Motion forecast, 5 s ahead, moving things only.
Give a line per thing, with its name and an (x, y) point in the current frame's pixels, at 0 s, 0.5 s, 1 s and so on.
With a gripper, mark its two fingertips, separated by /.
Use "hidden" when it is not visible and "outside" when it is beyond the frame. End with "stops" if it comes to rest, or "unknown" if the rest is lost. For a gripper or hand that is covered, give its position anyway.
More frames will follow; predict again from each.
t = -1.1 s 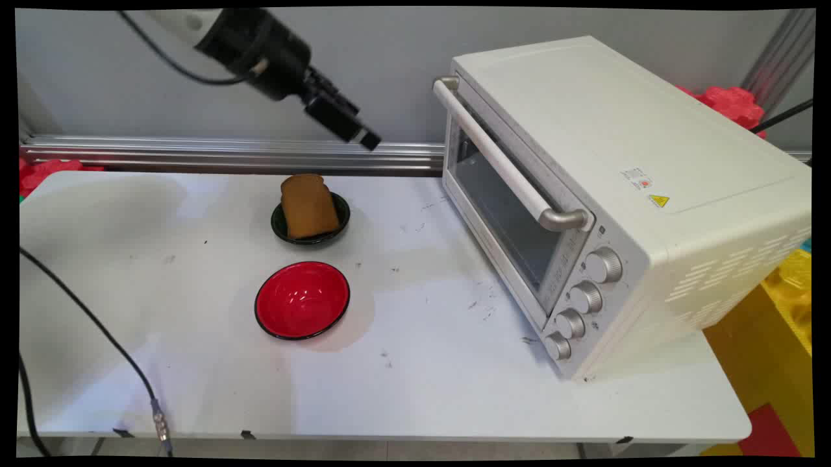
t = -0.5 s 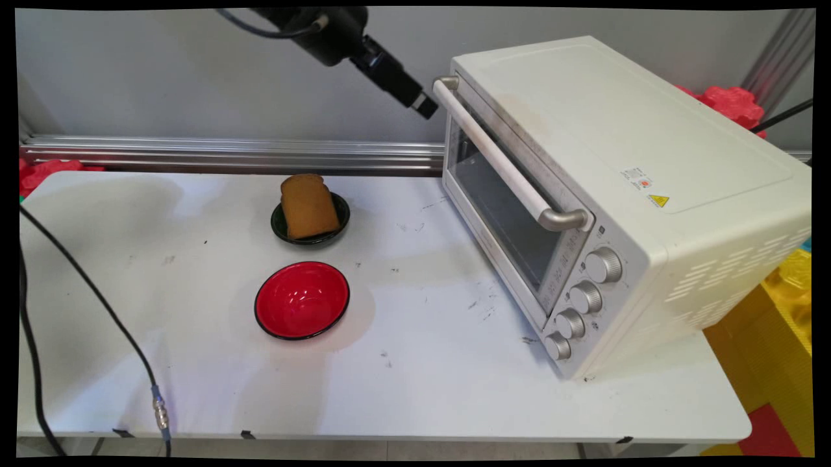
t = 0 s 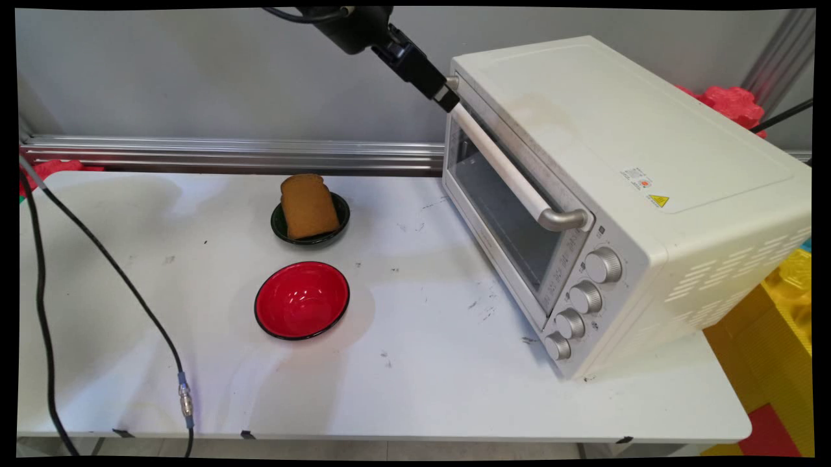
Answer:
oven door with handle: (504, 195) (504, 195) (504, 195) (504, 195) (504, 195) (504, 195) (504, 195) (495, 199) (481, 208) (464, 216) (451, 224)
black robot gripper: (449, 108)/(456, 100) (447, 105)/(454, 97) (457, 105)/(463, 98) (477, 111)/(484, 104) (493, 120)/(499, 112) (496, 132)/(504, 124) (495, 141)/(503, 134) (480, 154)/(488, 146) (456, 173)/(464, 165) (434, 188)/(442, 181) (415, 203)/(424, 196)

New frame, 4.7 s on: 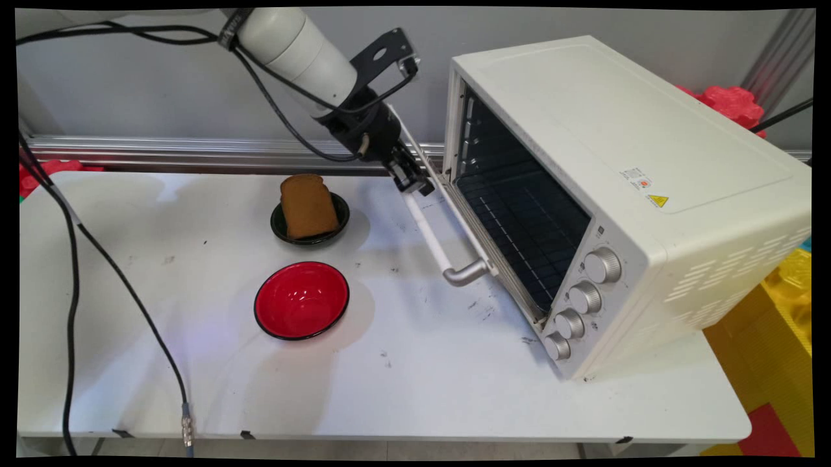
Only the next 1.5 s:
oven door with handle: (456, 221) (447, 227) (438, 234) (432, 241)
black robot gripper: (423, 195)/(432, 188) (408, 210)/(417, 203) (393, 224)/(402, 218) (383, 236)/(391, 230)

